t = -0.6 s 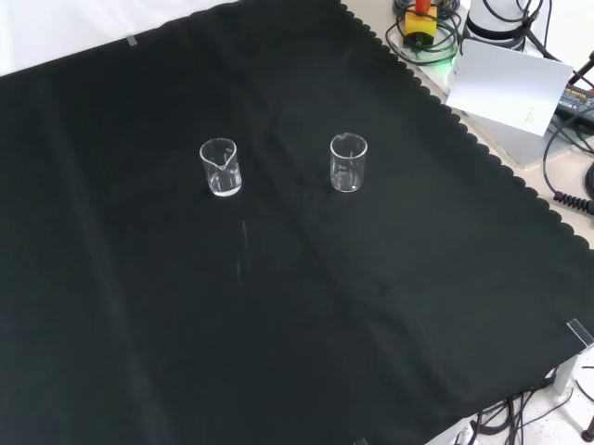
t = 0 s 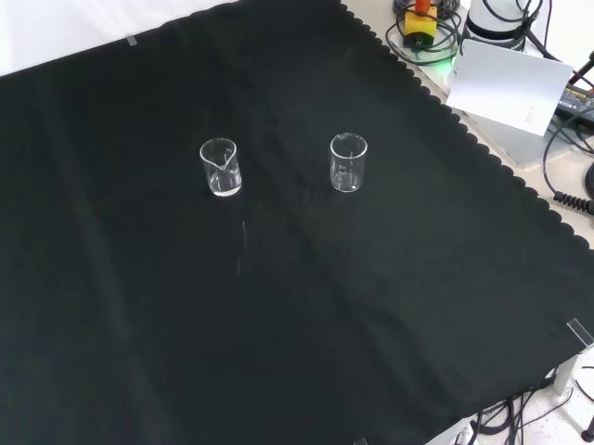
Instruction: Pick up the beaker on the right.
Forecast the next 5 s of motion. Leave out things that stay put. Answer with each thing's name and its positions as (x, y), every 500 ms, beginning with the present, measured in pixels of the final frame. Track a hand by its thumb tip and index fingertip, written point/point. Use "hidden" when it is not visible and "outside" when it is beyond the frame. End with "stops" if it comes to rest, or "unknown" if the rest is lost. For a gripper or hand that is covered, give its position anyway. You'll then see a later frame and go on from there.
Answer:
white robot hand: outside outside outside outside (245, 63)/(177, 48) (241, 95)/(172, 88) (243, 115)/(175, 114) (247, 131)/(180, 135) (250, 146)/(184, 154) (248, 157)/(183, 167) (245, 165)/(183, 173)

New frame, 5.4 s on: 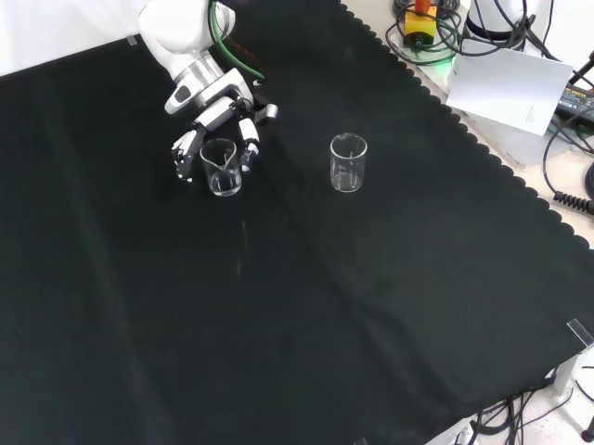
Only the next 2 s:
glass beaker with spout: (221, 167) (221, 167) (218, 166) (218, 167) (220, 155)
white robot hand: (244, 172)/(185, 180) (242, 174)/(186, 181) (240, 174)/(188, 181) (240, 181)/(197, 186) (244, 170)/(199, 171)

